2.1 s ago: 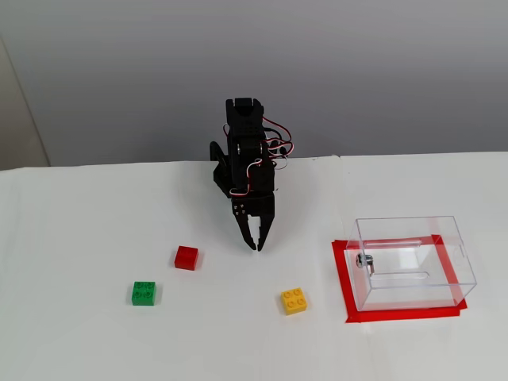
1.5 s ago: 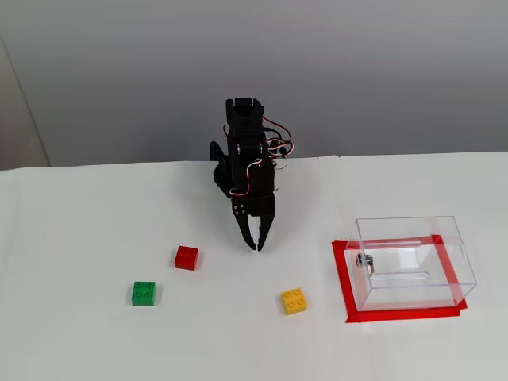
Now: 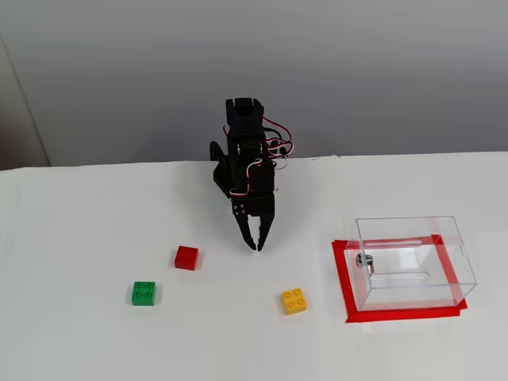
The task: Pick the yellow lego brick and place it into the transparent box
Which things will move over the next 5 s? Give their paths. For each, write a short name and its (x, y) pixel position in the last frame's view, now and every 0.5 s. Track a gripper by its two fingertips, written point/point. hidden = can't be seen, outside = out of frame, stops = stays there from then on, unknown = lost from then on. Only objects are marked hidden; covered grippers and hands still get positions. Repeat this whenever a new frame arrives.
black robot gripper: (255, 249)/(259, 251) (255, 249)/(259, 251) (256, 246)/(260, 248) (234, 234)/(263, 232) (231, 234)/(271, 232) (252, 251)/(294, 244) (237, 261)/(292, 258) (239, 279)/(295, 276) (249, 292)/(302, 285) (253, 300)/(304, 291) (255, 304)/(306, 295)

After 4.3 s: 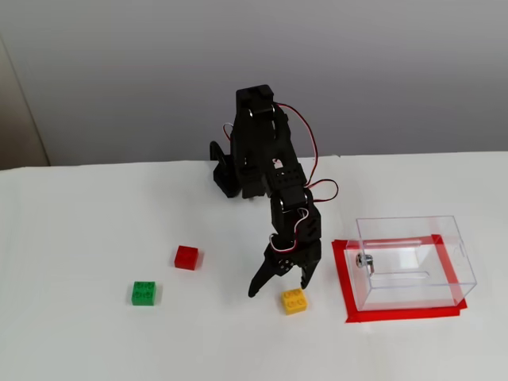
yellow lego brick: (294, 301) (294, 301) (294, 301) (294, 301) (294, 301) (294, 301) (294, 301) (309, 295) (321, 268) (376, 243) (431, 219)
black robot gripper: (251, 297)/(303, 289) (256, 304)/(306, 295) (254, 305)/(305, 295) (265, 305)/(305, 295) (271, 304)/(304, 295) (276, 303)/(304, 294) (281, 302)/(304, 294) (294, 296)/(317, 287) (305, 271)/(331, 257) (362, 250)/(381, 231) (418, 229)/(430, 206)

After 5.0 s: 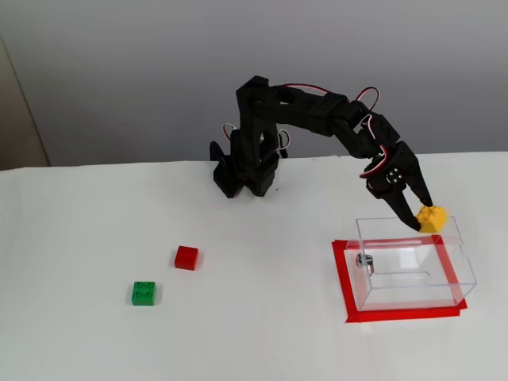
yellow lego brick: (431, 219) (425, 227) (419, 236) (417, 239) (404, 260) (397, 272) stops
black robot gripper: (418, 229)/(430, 206) (412, 237)/(424, 214) (406, 244)/(418, 223) (404, 248)/(415, 228) (395, 256)/(415, 229) (398, 252)/(416, 229) (406, 232)/(410, 229) (358, 232)/(363, 230) (311, 231)/(316, 231) (281, 237)/(287, 238) (264, 248)/(268, 249)

